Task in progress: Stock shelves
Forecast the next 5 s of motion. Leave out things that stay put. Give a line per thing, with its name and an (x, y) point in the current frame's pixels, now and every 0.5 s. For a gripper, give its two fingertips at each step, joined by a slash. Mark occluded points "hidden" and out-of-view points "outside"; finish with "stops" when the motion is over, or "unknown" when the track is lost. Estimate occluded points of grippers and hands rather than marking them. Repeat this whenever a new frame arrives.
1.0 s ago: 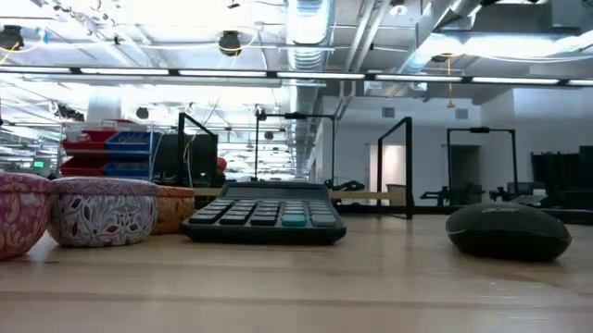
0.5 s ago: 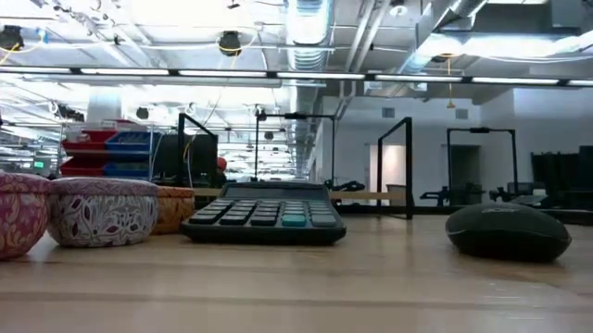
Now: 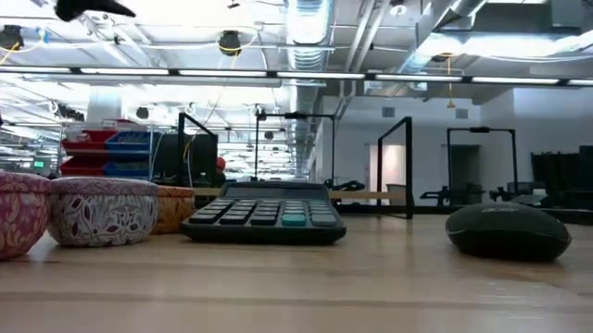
left gripper: (135, 15)/(109, 0) (141, 15)/(116, 0) (150, 29)/(125, 0) (156, 62)/(132, 24) (156, 100)/(135, 66) (156, 105)/(136, 74) stops
right gripper: outside outside outside outside (560, 15)/(588, 0) (547, 9)/(573, 0) (513, 17)/(534, 13) (480, 60)/(495, 47) (458, 88)/(469, 70) (455, 95)/(464, 79) (452, 101)/(460, 87)

